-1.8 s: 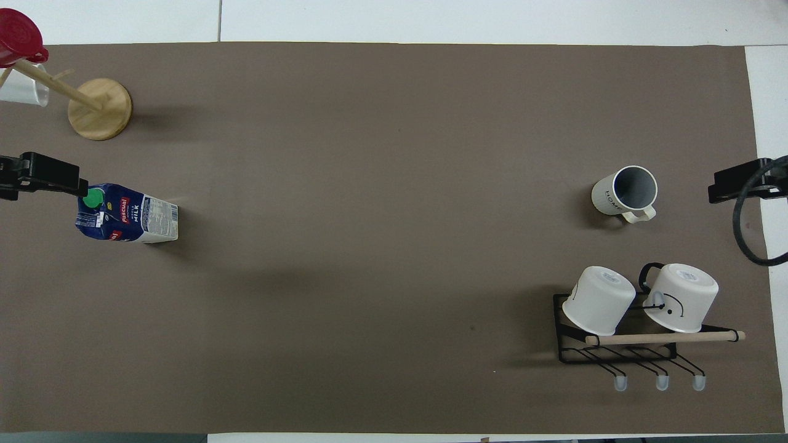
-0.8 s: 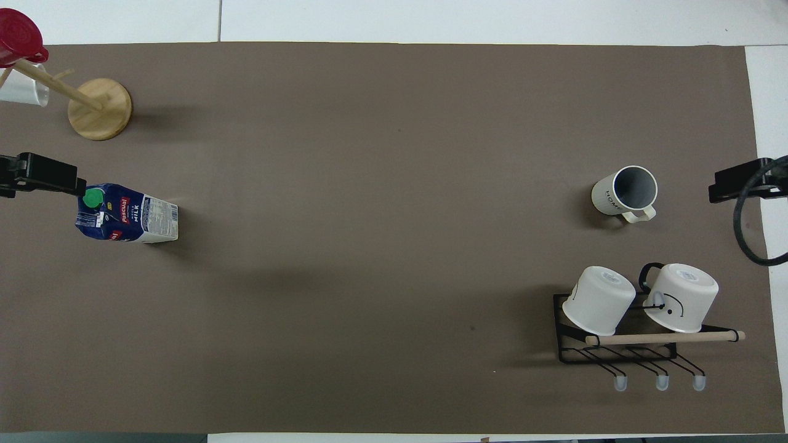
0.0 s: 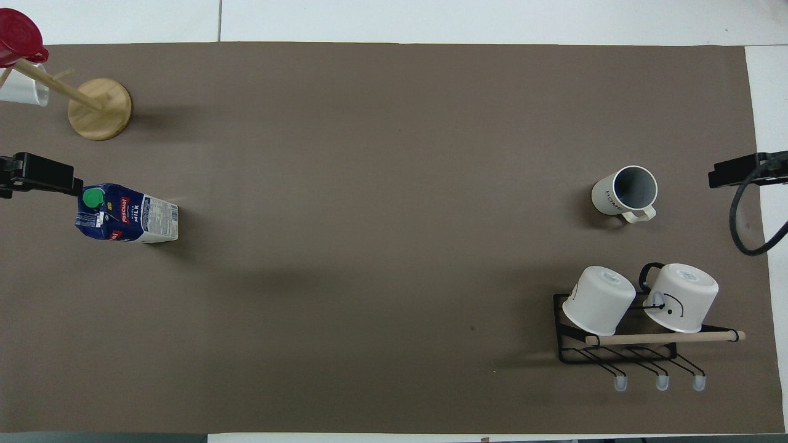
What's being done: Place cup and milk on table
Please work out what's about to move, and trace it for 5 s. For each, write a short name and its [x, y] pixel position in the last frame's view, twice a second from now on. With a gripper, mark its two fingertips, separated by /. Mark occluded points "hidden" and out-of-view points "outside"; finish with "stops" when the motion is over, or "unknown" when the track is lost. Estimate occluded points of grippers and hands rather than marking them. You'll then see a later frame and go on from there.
blue and white milk carton: [128, 214] [128, 214] [128, 214] [128, 214] [128, 214] [118, 207] [96, 199] [131, 193] [227, 193] [311, 197] [352, 198]
white mug with grey interior: [624, 193] [624, 193] [624, 193] [624, 193] [624, 193] [610, 170] [543, 164] [469, 183] [445, 197] [442, 205] [441, 211]
robot's left gripper: [73, 186]/[7, 189] [71, 181]/[5, 185] [93, 186]/[35, 191] [114, 196]/[60, 201] [117, 197]/[65, 204] [108, 199]/[85, 202] [67, 184]/[41, 187] [106, 173]/[78, 176] [220, 174]/[194, 178] [322, 174]/[297, 179] [363, 179]/[340, 182]
robot's right gripper: [783, 176]/[715, 180] [702, 171]/[652, 179] [677, 179]/[633, 190] [670, 177]/[631, 188] [653, 184]/[628, 190] [640, 172]/[638, 173] [567, 145]/[565, 146] [481, 178]/[479, 179] [464, 192]/[462, 192] [463, 202]/[461, 203] [469, 201]/[450, 205]

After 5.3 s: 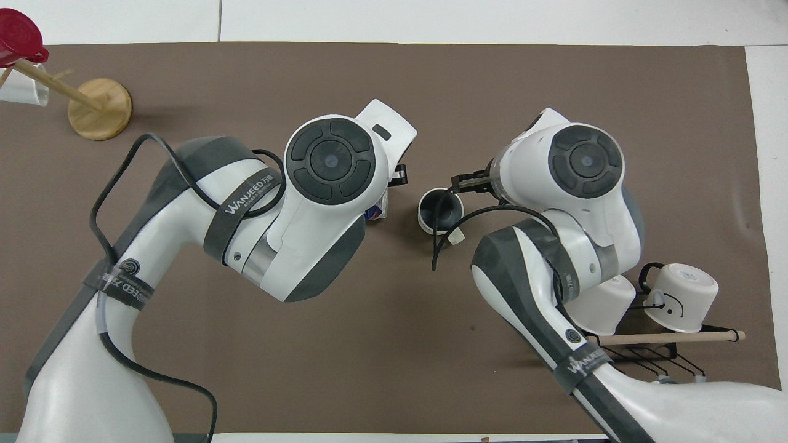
blue and white milk carton: [366, 198] [373, 202] hidden [379, 209] stops
robot's left gripper: [371, 178]/[348, 181] [388, 192]/[364, 195] [389, 198]/[366, 201] [395, 187]/[343, 197] [293, 178]/[233, 189] [150, 173]/[87, 177] [65, 167]/outside [64, 178]/outside stops
robot's right gripper: [508, 179]/[466, 185] [595, 166]/[536, 167] [733, 180]/[662, 171] [774, 181]/[699, 173] [787, 189]/[714, 182] [777, 184]/[705, 177] stops

